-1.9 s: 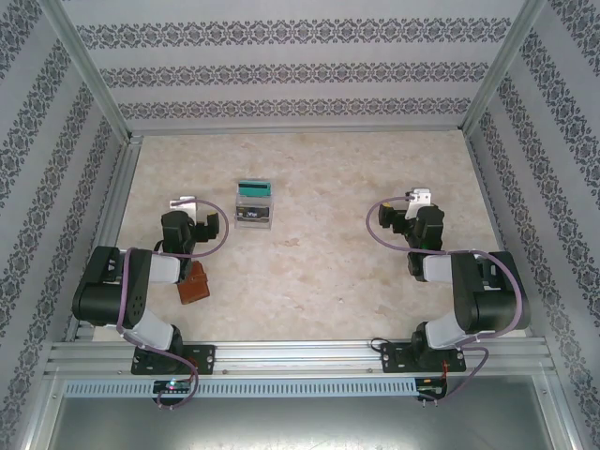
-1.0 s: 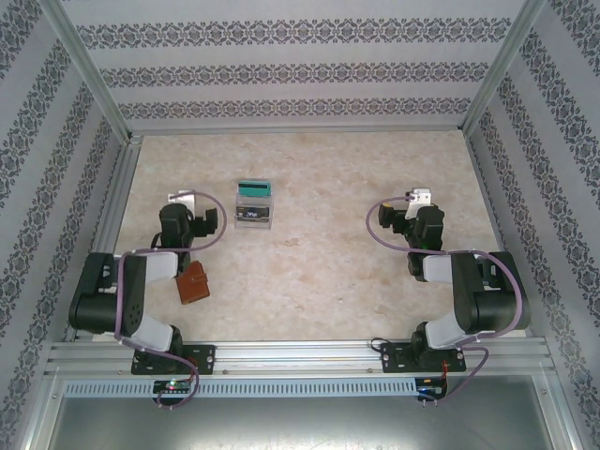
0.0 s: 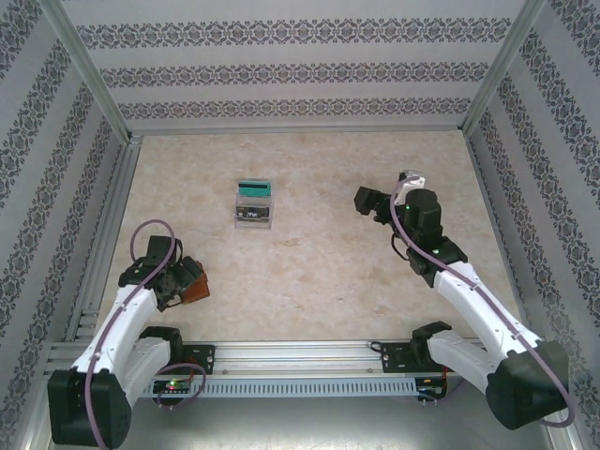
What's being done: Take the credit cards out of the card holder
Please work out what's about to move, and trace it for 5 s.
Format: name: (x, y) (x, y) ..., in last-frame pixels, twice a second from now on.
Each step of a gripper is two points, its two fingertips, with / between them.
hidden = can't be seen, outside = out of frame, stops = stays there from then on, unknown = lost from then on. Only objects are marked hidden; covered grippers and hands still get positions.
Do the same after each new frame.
brown leather card holder: (191, 282) (193, 285) hidden hidden hidden (247, 252) (264, 242) (277, 234) (277, 234) (277, 234) (275, 242)
robot's left gripper: (140, 299)/(162, 273) (161, 290)/(183, 268) (179, 276)/(204, 253) (183, 270)/(208, 247) (178, 263)/(201, 242) (211, 248)/(237, 232) (255, 239)/(283, 226) (198, 239)/(226, 216) (159, 255)/(186, 227) (147, 261)/(174, 233) (148, 265)/(175, 237)
robot's right gripper: (363, 187)/(393, 193) (348, 204)/(379, 207) (346, 209)/(377, 214) (339, 213)/(369, 217) (348, 217)/(380, 220) (350, 220)/(382, 224) (352, 225)/(385, 228) (316, 227)/(347, 223) (265, 215)/(291, 207) (253, 223)/(278, 215) (265, 246)/(290, 237)

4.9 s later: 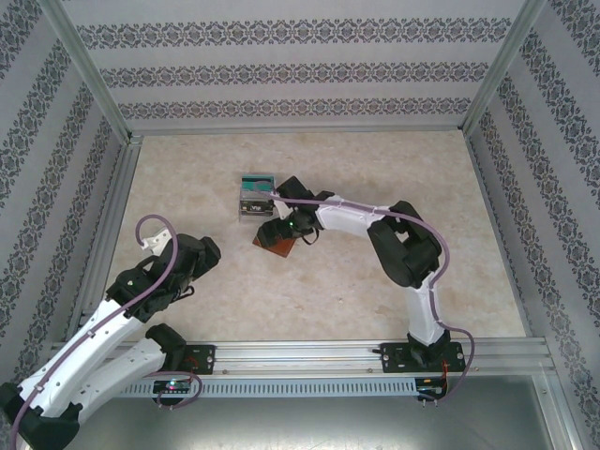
brown leather card holder: (276, 241) (274, 245) (273, 247) (273, 247) (274, 247) (275, 248) (272, 250) (268, 251) (269, 254) stops
robot's left gripper: (147, 264)/(175, 236) (149, 264)/(177, 237) (150, 265)/(177, 237) (149, 265)/(177, 237) (149, 265)/(177, 237) (172, 262)/(190, 243) (226, 250)/(227, 250) (233, 242)/(233, 242) (235, 244)/(235, 243) (230, 256)/(230, 256) (229, 249)/(229, 249)
robot's right gripper: (263, 239)/(288, 230) (271, 238)/(289, 229) (268, 236)/(277, 229) (269, 240)/(277, 234) (274, 239)/(278, 235) (276, 238)/(276, 237) (273, 237)/(273, 237) (271, 242)/(271, 241) (267, 245)/(268, 245) (273, 244)/(273, 244) (275, 242)/(275, 242)

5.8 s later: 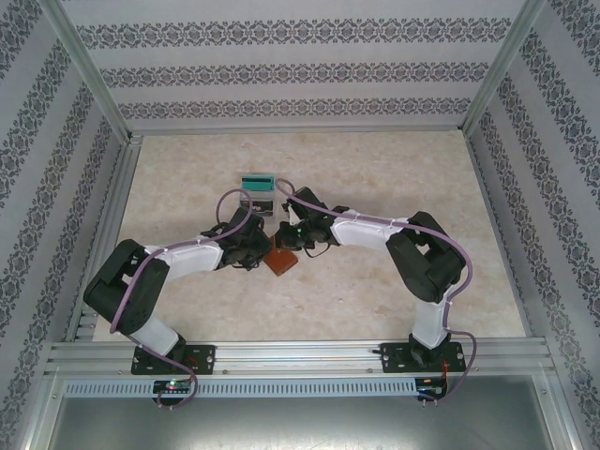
brown leather card holder: (277, 256) (277, 252) (280, 252) (291, 251) (306, 249) (316, 247) (308, 247) (300, 247) (298, 248) (303, 249) (303, 250)
robot's left gripper: (245, 242)/(245, 241) (231, 240)/(241, 229) (195, 236)/(217, 212) (198, 241)/(221, 218) (207, 240)/(232, 219) (225, 233)/(248, 216) (229, 235)/(252, 219) (229, 234)/(252, 219) (239, 228)/(255, 218) (270, 235)/(275, 232) (291, 236)/(299, 232)
robot's right gripper: (277, 241)/(277, 241) (283, 228)/(284, 228) (278, 226)/(278, 226) (323, 234)/(323, 234) (334, 230)/(353, 233) (328, 235)/(344, 237) (326, 243)/(341, 244) (332, 241)/(332, 241) (317, 230)/(318, 230) (329, 239)/(329, 239) (330, 241)/(330, 241)

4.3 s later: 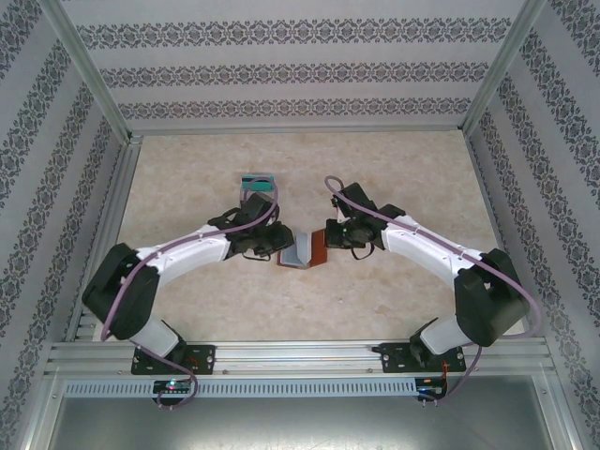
robot's left gripper: (263, 233)/(269, 229) (281, 237)/(287, 233) (285, 232)/(293, 228) (268, 232)/(276, 228) (264, 236)/(272, 232) (261, 239)/(271, 235) (258, 240)/(268, 236) (259, 242)/(269, 238) (267, 242)/(280, 236) (260, 240)/(273, 234) (258, 243)/(272, 238)
robot's right gripper: (327, 237)/(328, 237) (330, 240)/(330, 240) (330, 242)/(333, 242) (327, 249)/(335, 249) stops

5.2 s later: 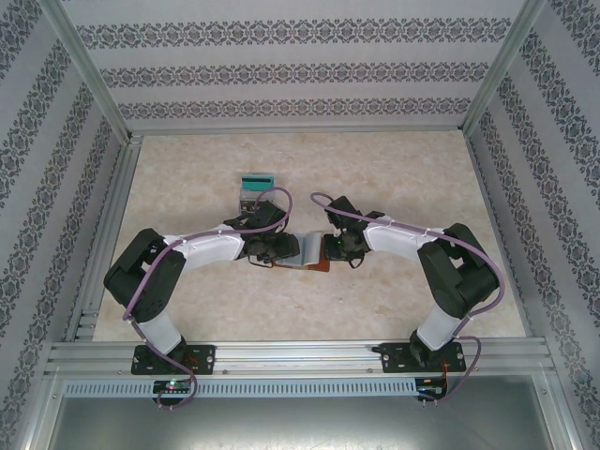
robot's left gripper: (261, 244)/(274, 238) (263, 244)/(283, 235) (268, 237)/(289, 229) (269, 237)/(290, 229) (265, 234)/(284, 227) (273, 235)/(281, 232) (272, 235)/(280, 231) (270, 233)/(278, 229) (275, 235)/(281, 232) (278, 238)/(282, 236) (281, 240)/(285, 237)
robot's right gripper: (328, 253)/(334, 253) (328, 254)/(334, 254) (328, 253)/(335, 253) (333, 252)/(344, 253) (330, 242)/(337, 243) (332, 248)/(334, 248) (325, 233)/(335, 233) (320, 240)/(322, 240) (322, 247)/(324, 247) stops

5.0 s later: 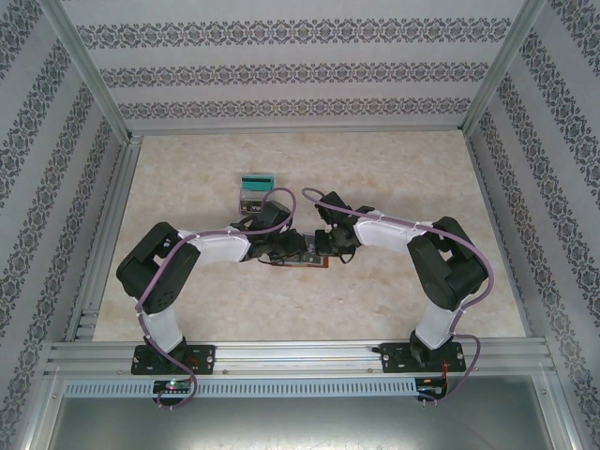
black VIP credit card: (311, 249) (310, 249) (307, 248) (297, 247) (289, 245) (275, 230) (263, 210) hidden hidden hidden hidden
robot's left gripper: (281, 240)/(285, 237) (283, 240)/(285, 239) (280, 240)/(280, 239) (270, 239)/(270, 239) (261, 237)/(261, 237) (244, 221)/(244, 221) (226, 204)/(226, 204) stops
robot's right gripper: (322, 249)/(324, 249) (323, 249)/(324, 249) (323, 248)/(325, 248) (323, 248)/(325, 248) (323, 248)/(325, 248) (315, 223)/(326, 223) (325, 200)/(356, 203) (341, 210)/(372, 211) stops

